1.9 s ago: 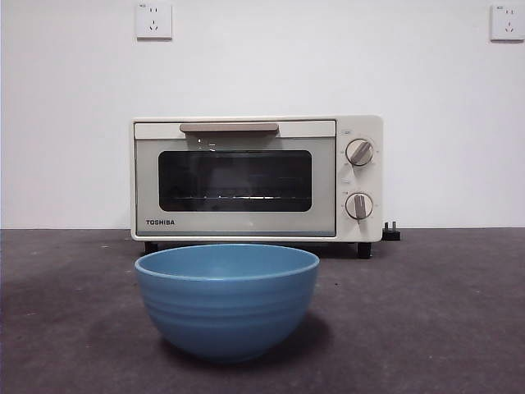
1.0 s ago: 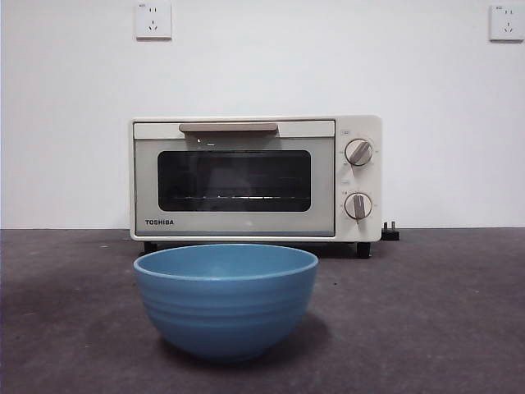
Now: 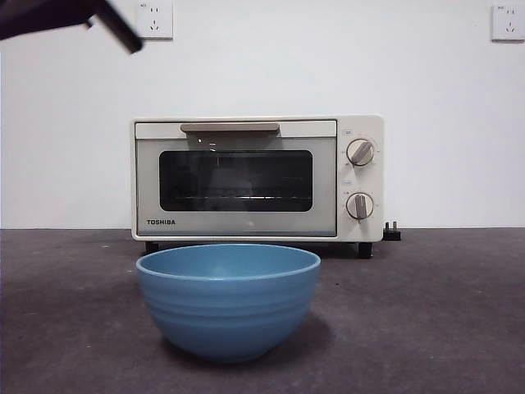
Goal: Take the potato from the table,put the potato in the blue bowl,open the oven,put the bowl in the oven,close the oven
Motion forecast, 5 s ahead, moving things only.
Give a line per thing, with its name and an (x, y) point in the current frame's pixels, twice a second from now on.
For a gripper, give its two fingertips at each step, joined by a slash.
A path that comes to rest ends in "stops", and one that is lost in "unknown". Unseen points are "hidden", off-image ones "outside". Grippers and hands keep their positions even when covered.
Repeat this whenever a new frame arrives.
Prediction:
brown potato: hidden hidden hidden hidden hidden (60, 40) (170, 28) (221, 89) (231, 186) (240, 235) (238, 245)
right gripper: outside outside outside outside outside (7, 34)/(98, 53) (123, 18)/(213, 27) (171, 93)/(264, 85) (181, 192)/(267, 182) (193, 246)/(279, 230) (187, 248)/(279, 238)

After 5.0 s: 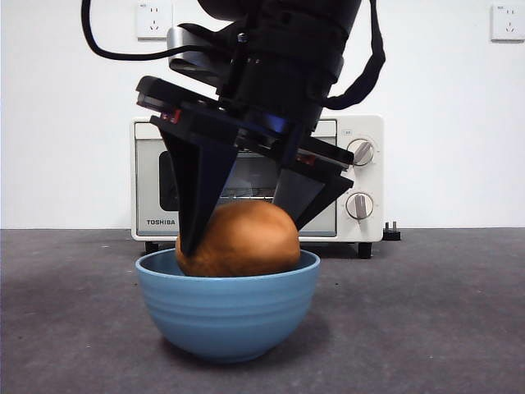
brown potato: (238, 244) (234, 275) (233, 285) stops
oven door with glass window: (235, 178) (235, 178) (235, 178) (235, 178) (235, 178) (235, 178) (232, 178) (228, 184) (221, 213) (219, 224) (219, 239)
left gripper: outside outside (153, 53)/(157, 49) (180, 92)/(184, 88) (195, 121)/(199, 118) (196, 125)/(200, 121) (193, 127)/(198, 124) (201, 150)/(206, 146) (172, 229)/(178, 225) (168, 245)/(175, 242) (155, 224)/(161, 221)
right gripper: (187, 254)/(279, 242) (174, 100)/(280, 138) outside outside outside outside outside outside outside outside outside

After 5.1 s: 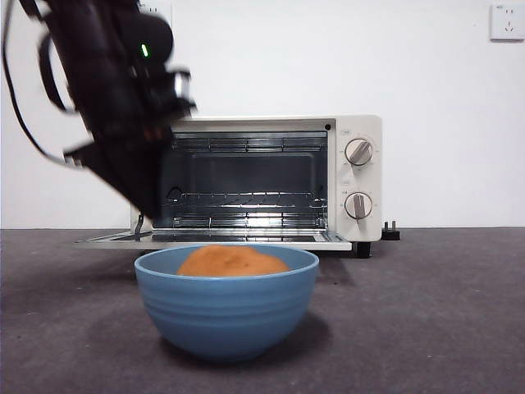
blue bowl: (227, 299) (227, 299) (227, 299) (227, 299) (231, 289) (245, 250) (256, 161) (247, 157) (266, 173) (270, 179) (267, 180)
left gripper: (153, 221)/(159, 218) (59, 38)/(69, 34) outside outside outside outside outside outside outside outside outside
right gripper: outside outside (310, 167)/(371, 193) (278, 230)/(370, 264) (291, 270)/(365, 296) (316, 237)/(332, 249) (306, 166)/(312, 173) (285, 164)/(289, 170) (297, 176)/(301, 183) (294, 176)/(301, 186) (288, 173)/(297, 185)

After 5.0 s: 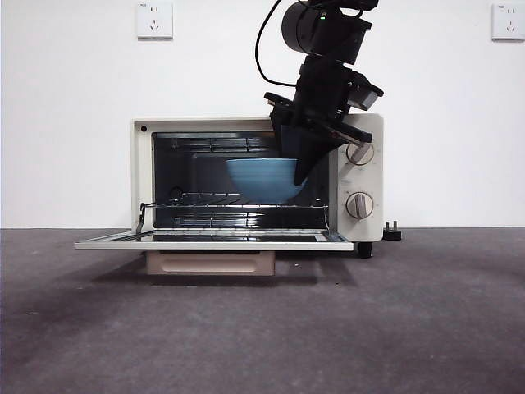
blue bowl: (267, 180) (266, 180) (259, 178) (259, 178) (259, 178) (259, 178) (259, 178) (259, 178) (260, 178) (261, 172) (262, 167)
oven door with glass window: (219, 241) (219, 241) (219, 241) (219, 241) (219, 241) (219, 241) (219, 241) (219, 241) (219, 240) (222, 224) (226, 203)
left gripper: outside outside outside outside (0, 115)/(2, 111) (33, 149)/(42, 143) (59, 208)/(66, 203) (69, 262)/(75, 258) (83, 280)/(88, 276) (96, 245)/(100, 241) (106, 204)/(110, 201)
right gripper: (288, 173)/(297, 185) (281, 166)/(303, 182) (279, 133)/(301, 145) (290, 106)/(317, 117) outside outside outside outside outside outside outside

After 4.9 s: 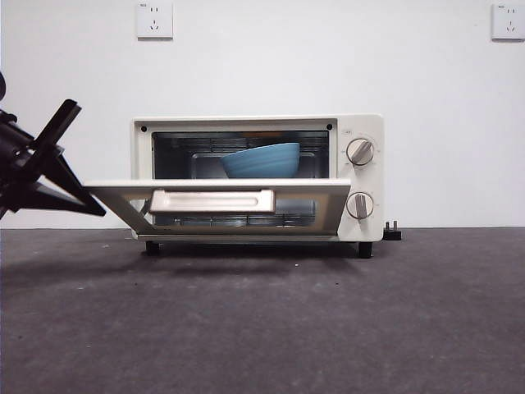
oven door with glass window: (225, 207) (235, 177) stops
left gripper: (102, 216)/(106, 213) (133, 122)/(136, 119) (147, 97)/(150, 94) outside outside outside outside outside outside outside outside

